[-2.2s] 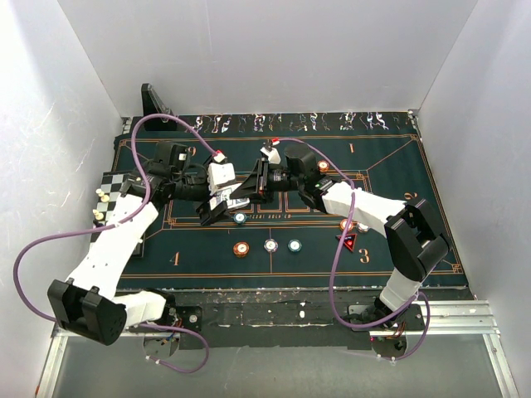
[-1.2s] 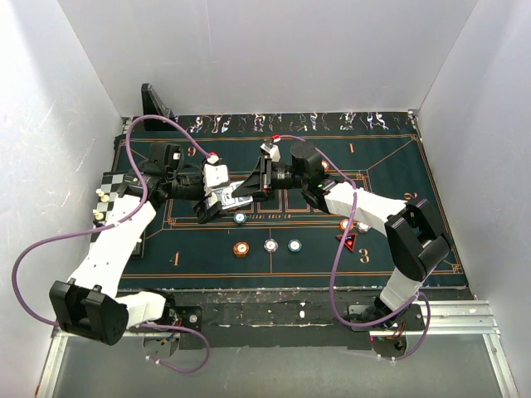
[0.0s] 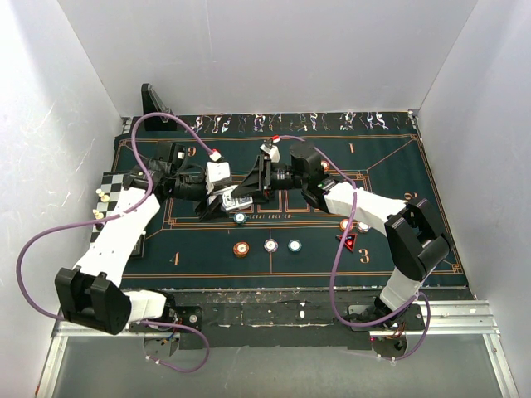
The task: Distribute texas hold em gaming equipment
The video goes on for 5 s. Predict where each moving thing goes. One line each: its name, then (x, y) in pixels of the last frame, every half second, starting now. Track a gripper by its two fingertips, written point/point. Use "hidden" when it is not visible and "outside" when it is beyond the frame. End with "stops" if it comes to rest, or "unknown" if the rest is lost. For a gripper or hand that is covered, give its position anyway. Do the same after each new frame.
blue-backed playing card: (236, 197) (235, 200) (233, 206) (233, 206) (234, 206) (237, 206) (239, 206) (241, 206) (244, 206) (255, 202) (254, 191)
left gripper: (233, 213)/(227, 188) (232, 216)/(227, 191) (229, 222)/(224, 197) stops
right gripper: (231, 195)/(239, 199) (236, 201)/(243, 205) (234, 203)/(241, 206) (232, 205)/(239, 207) (239, 204)/(245, 207) (246, 205)/(249, 206) (247, 203)/(253, 206) (243, 202)/(251, 206) (243, 207)/(246, 209) (255, 203)/(258, 205) (256, 191)/(258, 193)

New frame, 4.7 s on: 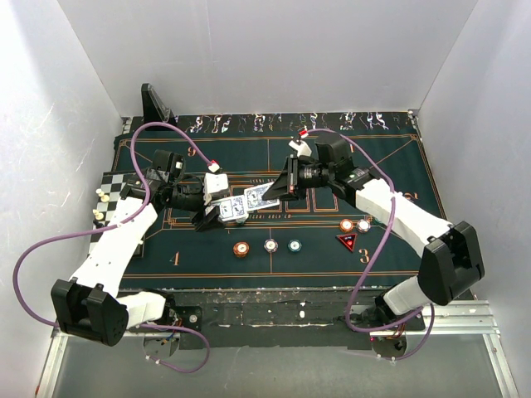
blue-backed playing card: (261, 197) (249, 187) (236, 177) (230, 179) (227, 185) stops
blue-backed playing card: (231, 208) (230, 207) (228, 206) (228, 206) (228, 207) (229, 205) (229, 202) (229, 201) (232, 201) (240, 200) (249, 199)
right gripper: (262, 197)/(265, 199) (250, 186)/(253, 188) (238, 175)/(241, 177) (233, 171)/(240, 177) (230, 169)/(243, 181) (241, 165)/(258, 175) (240, 190)/(254, 198) (230, 200)/(241, 205) (233, 200)/(240, 203) (245, 198)/(248, 199) (257, 193)/(260, 194)

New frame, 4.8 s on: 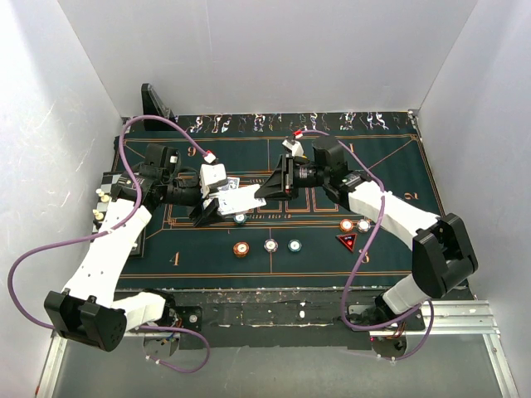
blue-backed playing card: (248, 198) (250, 200) (250, 198) (251, 197) (278, 176) (292, 163) (293, 157) (279, 159) (278, 163) (278, 163) hidden
right gripper: (254, 195)/(256, 197) (264, 188)/(266, 190) (258, 193)/(260, 195) (250, 200)/(252, 201) (276, 179)/(279, 181) (291, 165)/(293, 166) (292, 156)/(295, 159) (282, 151)/(289, 158) (289, 134)/(305, 149) (248, 178)/(264, 189) (237, 192)/(251, 202)

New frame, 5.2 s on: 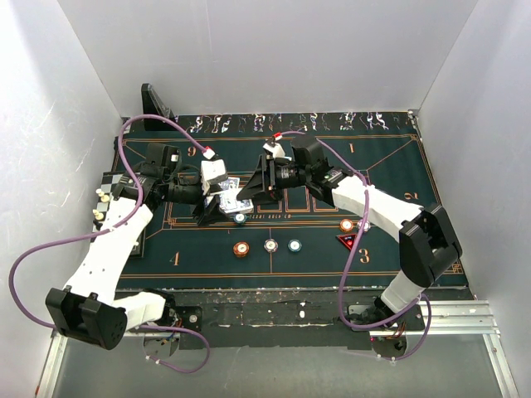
blue-backed playing card: (236, 200) (241, 199) (247, 197) (251, 196) (274, 197) (298, 198) (315, 212) (324, 221) (324, 224) stops
right gripper: (236, 197)/(246, 201) (243, 196)/(248, 199) (250, 195)/(252, 197) (263, 193)/(265, 195) (286, 194)/(289, 196) (310, 196)/(313, 198) (324, 209)/(326, 211) (332, 217)/(336, 220) (335, 205)/(349, 214) (296, 193)/(312, 203) (254, 188)/(269, 197)

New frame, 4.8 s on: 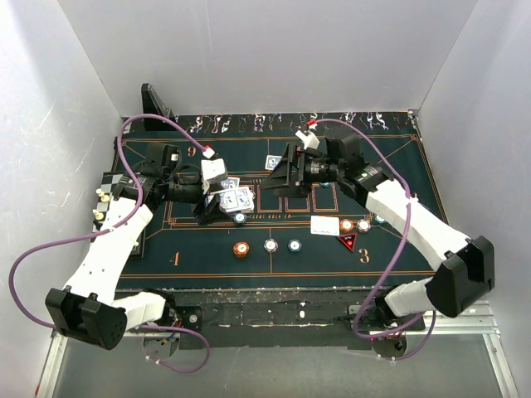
blue-backed playing card: (236, 199) (236, 200) (236, 200) (243, 198) (254, 194) (265, 190) (276, 179) (266, 169) (232, 164) (226, 178) (225, 182)
right gripper: (261, 186)/(276, 195) (239, 192)/(254, 202) (241, 196)/(248, 201) (248, 194)/(253, 197) (261, 190)/(265, 193) (275, 185)/(277, 187) (287, 173)/(289, 174) (274, 164)/(276, 165) (239, 158)/(241, 160) (233, 169)/(238, 172) (245, 149)/(255, 161)

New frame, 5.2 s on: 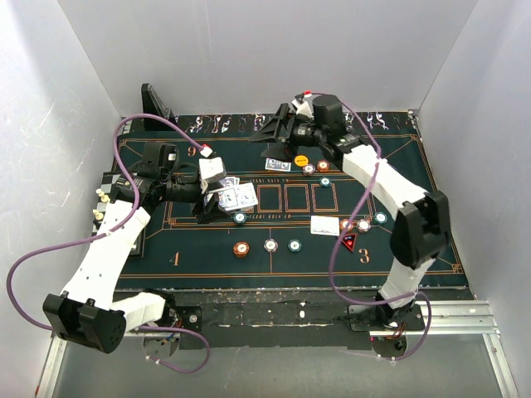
blue-backed playing card: (240, 196) (240, 196) (241, 197) (241, 197) (243, 197) (254, 193) (265, 189) (277, 178) (276, 157) (275, 156) (275, 162)
right gripper: (250, 139)/(262, 155) (246, 173)/(259, 185) (243, 194)/(251, 199) (246, 198)/(251, 201) (251, 200)/(255, 201) (263, 195)/(266, 197) (275, 191)/(278, 193) (287, 179)/(289, 181) (282, 158)/(285, 160) (281, 152)/(288, 157) (283, 151)/(294, 161)

